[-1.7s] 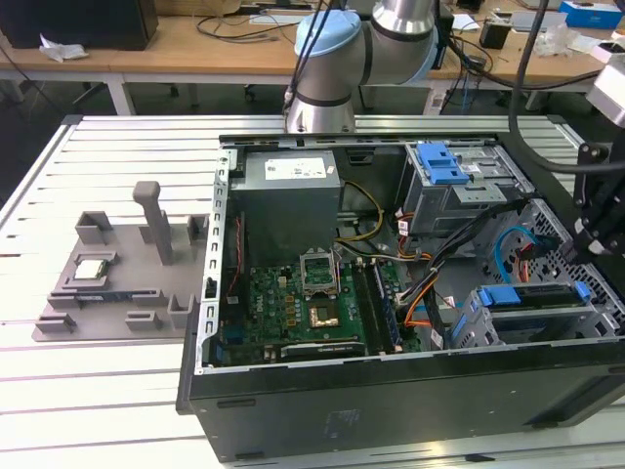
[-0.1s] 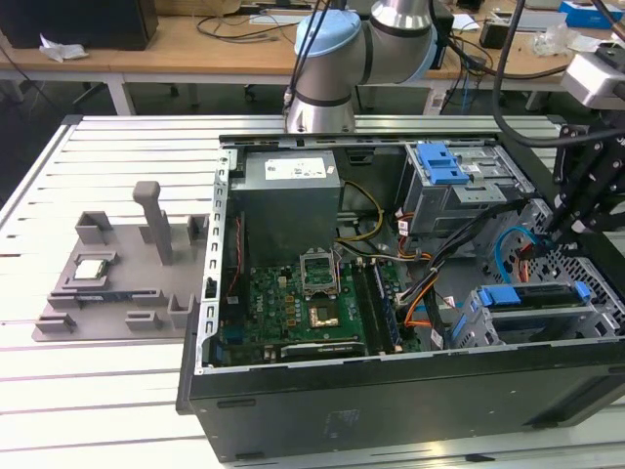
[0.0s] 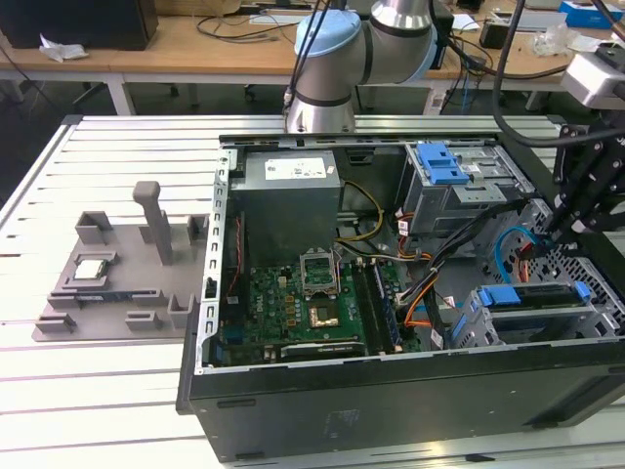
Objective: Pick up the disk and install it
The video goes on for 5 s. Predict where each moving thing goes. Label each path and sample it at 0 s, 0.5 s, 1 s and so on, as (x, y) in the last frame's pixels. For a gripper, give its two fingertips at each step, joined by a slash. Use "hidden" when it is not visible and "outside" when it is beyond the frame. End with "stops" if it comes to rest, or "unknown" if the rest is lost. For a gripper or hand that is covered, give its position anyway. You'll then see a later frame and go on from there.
black two-finger gripper: (543, 233)/(552, 243) (539, 231)/(548, 243) (536, 233)/(546, 245) (535, 236)/(544, 248) (538, 243)/(548, 255) (541, 249)/(552, 261) (545, 245)/(556, 257) (546, 238)/(555, 250) (540, 233)/(550, 245) (539, 235)/(547, 245) (538, 239)/(544, 247)

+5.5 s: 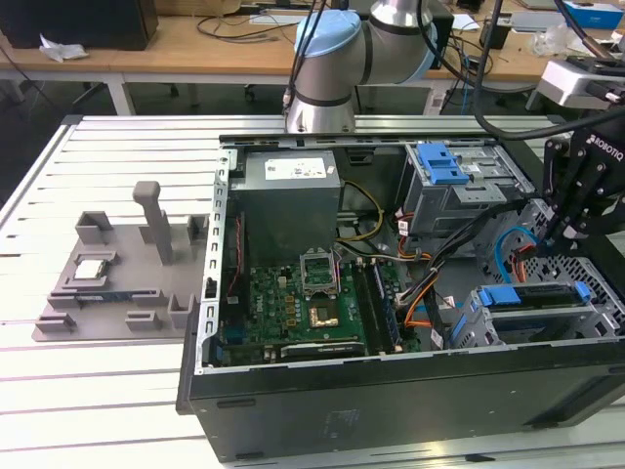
multicolored drive power cable: (524, 259) (524, 259) (528, 262) (533, 268) (533, 269) stops
black two-finger gripper: (538, 243)/(541, 248) (538, 243)/(541, 248) (542, 252)/(545, 257) (548, 268)/(552, 273) (547, 273)/(551, 278) (545, 279)/(549, 284) (544, 282)/(548, 287) (542, 283)/(547, 288) (542, 282)/(547, 288) (545, 277)/(552, 287) (549, 268)/(558, 279)

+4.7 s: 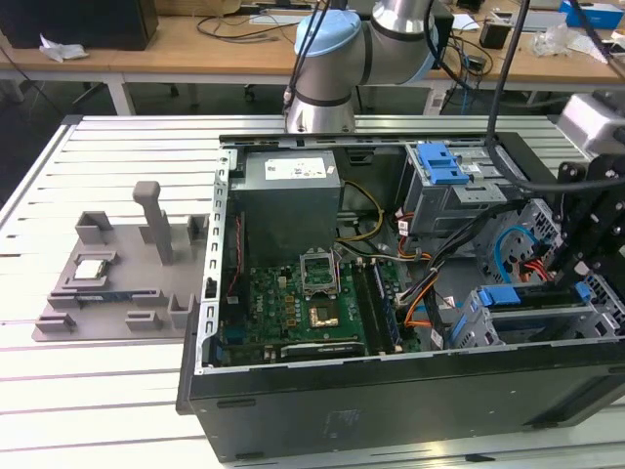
black two-finger gripper: (546, 276)/(555, 286) (552, 264)/(561, 275) (557, 252)/(567, 263) (560, 247)/(569, 259) (557, 244)/(573, 263) (548, 239)/(567, 263) (527, 234)/(547, 257) (526, 238)/(539, 254) (529, 243)/(535, 251) (529, 243)/(535, 251) (532, 249)/(537, 257)

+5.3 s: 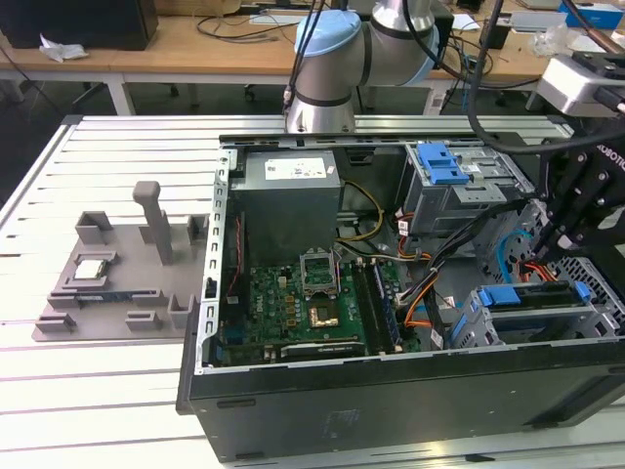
black two-finger gripper: (533, 254)/(539, 261) (534, 267)/(539, 274) (533, 276)/(538, 282) (531, 278)/(536, 285) (529, 280)/(534, 287) (529, 280)/(533, 287) (527, 281)/(532, 288) (526, 282)/(531, 288) (526, 283)/(532, 290) (526, 283)/(534, 292) (530, 277)/(539, 287)

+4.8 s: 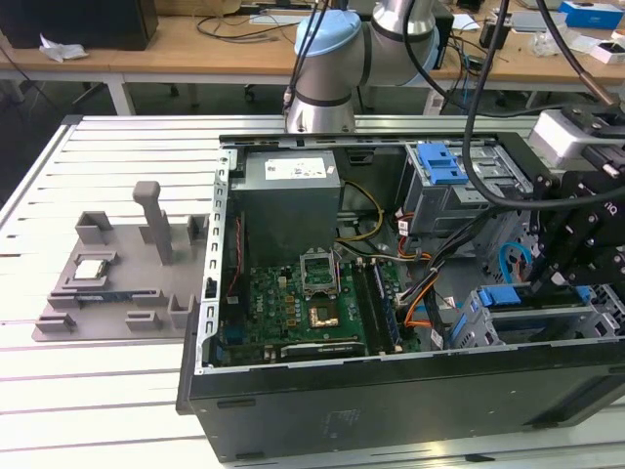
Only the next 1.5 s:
black two-finger gripper: (526, 283)/(535, 293) (535, 267)/(545, 278) (542, 256)/(552, 268) (547, 248)/(557, 260)

